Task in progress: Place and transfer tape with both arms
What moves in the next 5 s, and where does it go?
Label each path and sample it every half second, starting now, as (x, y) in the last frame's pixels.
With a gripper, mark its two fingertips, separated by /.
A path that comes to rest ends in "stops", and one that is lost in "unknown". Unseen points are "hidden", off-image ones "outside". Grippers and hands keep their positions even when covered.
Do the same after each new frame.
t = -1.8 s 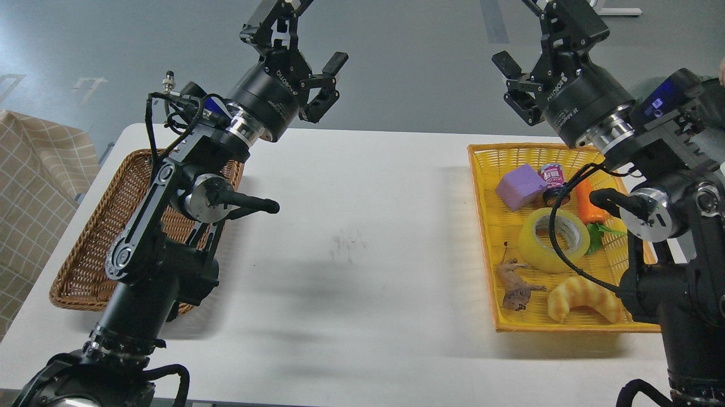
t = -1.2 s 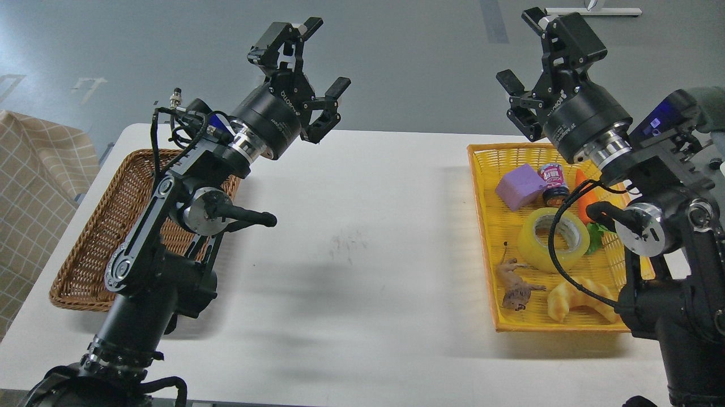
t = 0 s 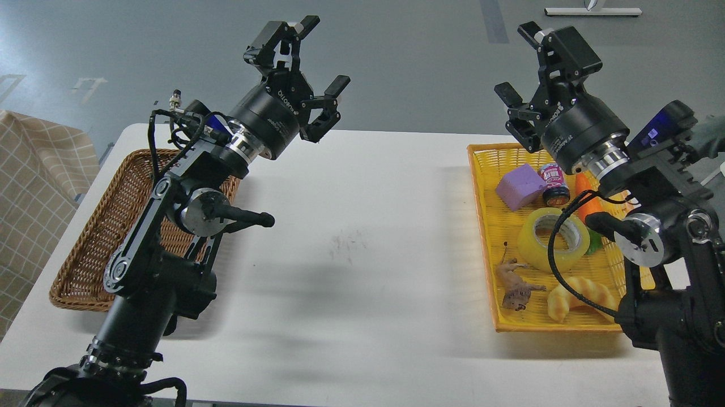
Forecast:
robot's left gripper: (313, 19)/(343, 73) (308, 18)/(339, 72) (303, 14)/(334, 69) (298, 20)/(330, 73) (292, 27)/(325, 79) (291, 25)/(324, 78) (289, 26)/(323, 79) (286, 33)/(319, 84) (277, 43)/(311, 93) (262, 40)/(295, 90) (256, 41)/(289, 91)
robot's right gripper: (526, 25)/(501, 81) (526, 32)/(501, 87) (528, 32)/(503, 87) (532, 34)/(506, 88) (559, 52)/(529, 104) (610, 56)/(572, 107) (599, 91)/(565, 139) (613, 92)/(584, 133) (671, 81)/(654, 129) (668, 70)/(681, 102) (650, 87)/(696, 91)

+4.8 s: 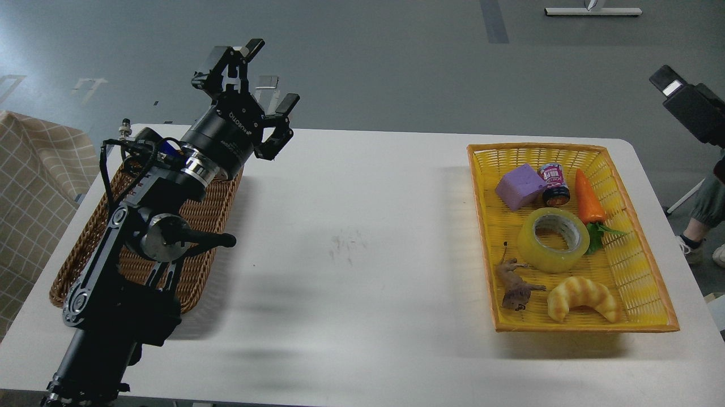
yellow tape roll: (554, 240) (554, 240) (554, 240) (554, 240) (554, 240) (554, 240) (554, 240) (555, 239) (556, 236) (547, 209) (503, 182)
robot's left gripper: (258, 42)/(292, 92) (252, 45)/(285, 95) (253, 50)/(287, 99) (253, 57)/(286, 106) (252, 59)/(285, 107) (249, 59)/(283, 107) (249, 60)/(283, 107) (248, 62)/(282, 109) (248, 62)/(281, 110) (248, 63)/(282, 110) (245, 68)/(279, 114)
robot's right gripper: (659, 71)/(689, 88) (635, 121)/(684, 118) (602, 192)/(647, 181) (576, 217)/(617, 208) (566, 219)/(605, 214) (555, 226)/(586, 223) (559, 229)/(586, 227) (562, 231)/(582, 231) (569, 231)/(575, 231) (566, 208)/(572, 207) (521, 148)/(526, 146)

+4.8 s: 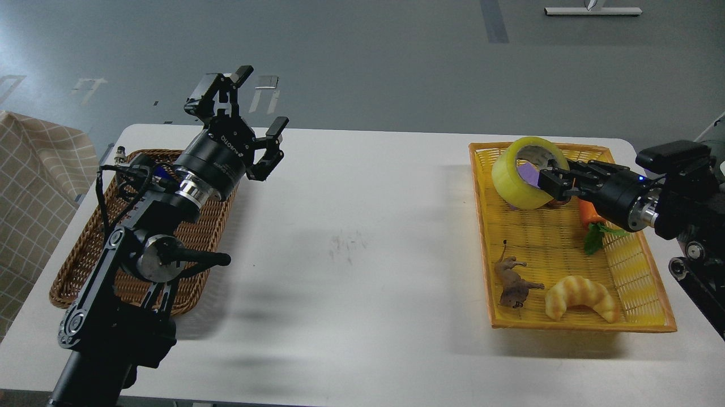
yellow tape roll: (530, 173) (442, 201) (372, 229) (356, 242) stops
robot's left gripper: (247, 68)/(281, 115) (244, 66)/(279, 113) (239, 68)/(274, 114) (231, 68)/(267, 114) (228, 66)/(264, 112) (222, 67)/(259, 112) (215, 66)/(252, 112) (208, 63)/(246, 110) (193, 58)/(234, 104) (214, 73)/(210, 112) (310, 134)/(268, 121)
robot's right gripper: (545, 165)/(551, 164) (425, 161)/(430, 160) (384, 216)/(388, 213) (366, 229)/(371, 227) (368, 235)/(378, 230) (364, 238)/(383, 229) (362, 157)/(400, 144) (418, 40)/(447, 57) (512, 4)/(495, 54) (521, 23)/(502, 71) outside/(495, 32)

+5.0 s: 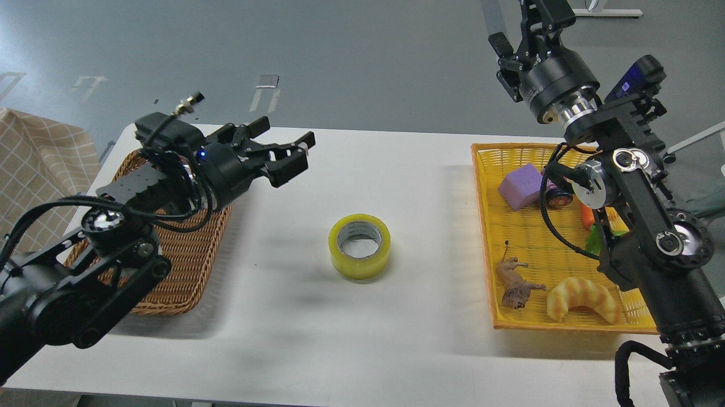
yellow tape roll: (358, 245) (358, 245) (358, 245) (358, 245) (358, 245) (358, 245) (364, 250) (366, 251) (368, 247) (371, 241) (358, 212)
robot's left gripper: (313, 138)/(272, 124) (374, 203)/(337, 181) (379, 221)/(343, 202) (375, 223)/(339, 204) (369, 227)/(334, 209) (362, 229)/(331, 213) (364, 237)/(347, 227) (357, 233)/(347, 227) (356, 233)/(349, 228) (360, 223)/(352, 218) (352, 189)/(344, 184)
robot's right gripper: outside/(495, 31) outside/(496, 34) outside/(494, 29) outside/(491, 2) outside/(491, 9) outside/(502, 9) outside/(503, 14) outside/(508, 19) outside/(509, 24) stops

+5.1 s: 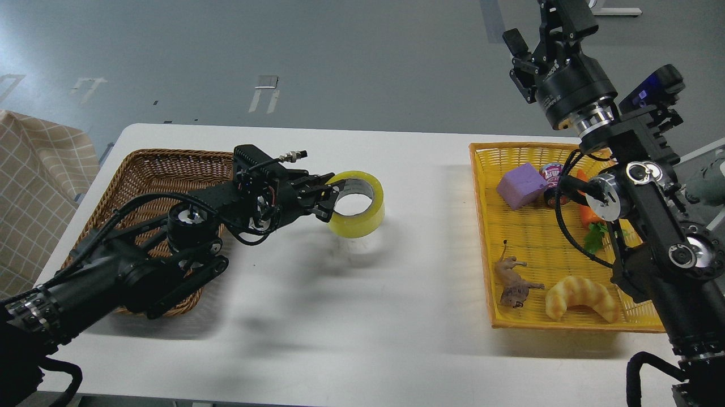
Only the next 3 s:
yellow tape roll: (353, 205) (313, 163) (243, 175) (173, 188) (165, 197) (168, 201) (170, 203)
robot's left gripper: (343, 184)/(335, 179) (300, 143)/(291, 138) (203, 124)/(192, 119) (145, 172)/(133, 168) (137, 185)/(119, 182) (148, 168)/(108, 170) (153, 21)/(144, 58)
robot's right gripper: outside/(509, 28) outside/(506, 28) outside/(495, 32) outside/(491, 37) outside/(493, 34) outside/(493, 33) outside/(494, 26)

